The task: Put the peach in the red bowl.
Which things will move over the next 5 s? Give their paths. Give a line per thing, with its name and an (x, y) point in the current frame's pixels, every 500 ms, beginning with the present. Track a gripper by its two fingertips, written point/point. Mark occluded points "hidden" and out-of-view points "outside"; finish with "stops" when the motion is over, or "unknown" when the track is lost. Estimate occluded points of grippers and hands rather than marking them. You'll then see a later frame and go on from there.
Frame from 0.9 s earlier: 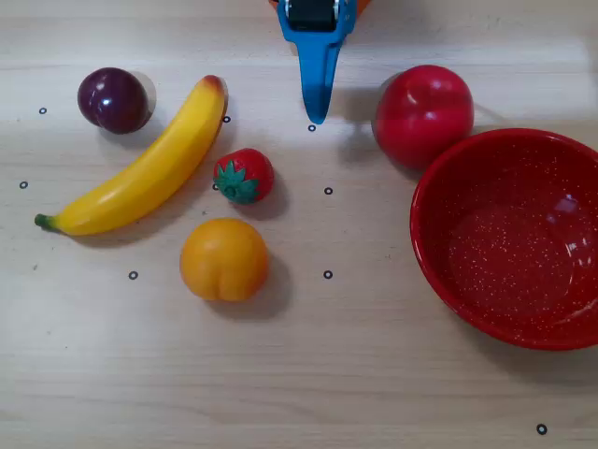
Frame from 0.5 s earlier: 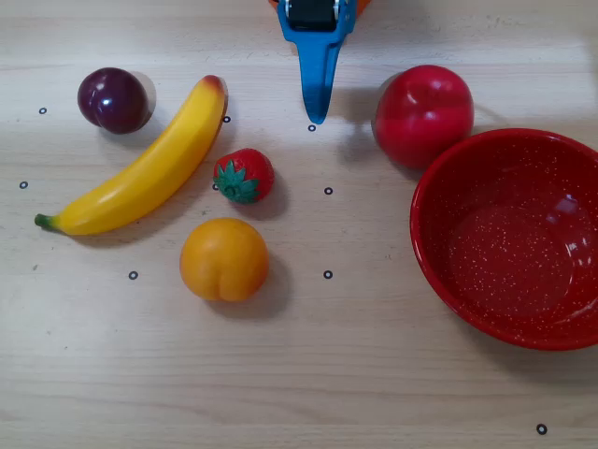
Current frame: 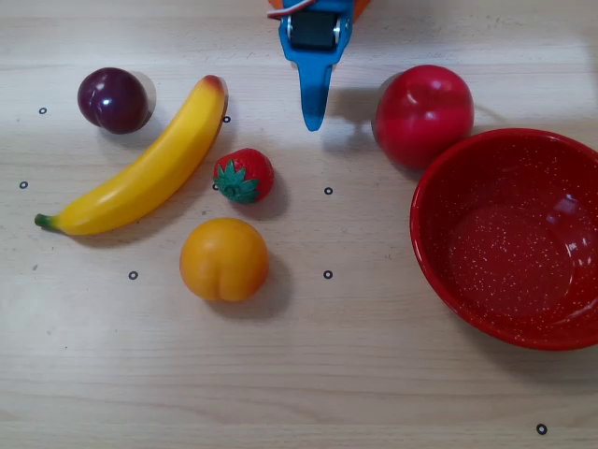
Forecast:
blue robot gripper: (313, 130)/(316, 123) (295, 141)/(302, 119) (236, 181)/(252, 137) (227, 235)/(244, 171) (217, 290)/(235, 206) (207, 344)/(227, 240) (210, 341)/(229, 235) (212, 343)/(229, 235) (216, 332)/(229, 236) stops

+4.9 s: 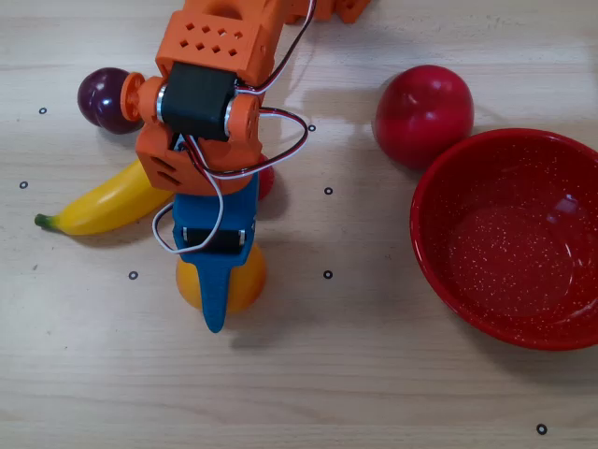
yellow-orange peach: (221, 271) (220, 257) (206, 233) (327, 128) (539, 33) (588, 114) (566, 215) (545, 245) (527, 214) (513, 220) (508, 230)
blue robot gripper: (215, 331)/(227, 240) (214, 317)/(226, 228) (197, 295)/(214, 205) (340, 179)/(321, 102) (580, 59)/(507, 13) (596, 133)/(543, 96) (596, 214)/(532, 179) (567, 223)/(512, 191) (490, 185)/(473, 170) (393, 131)/(392, 128) (336, 119)/(336, 117)

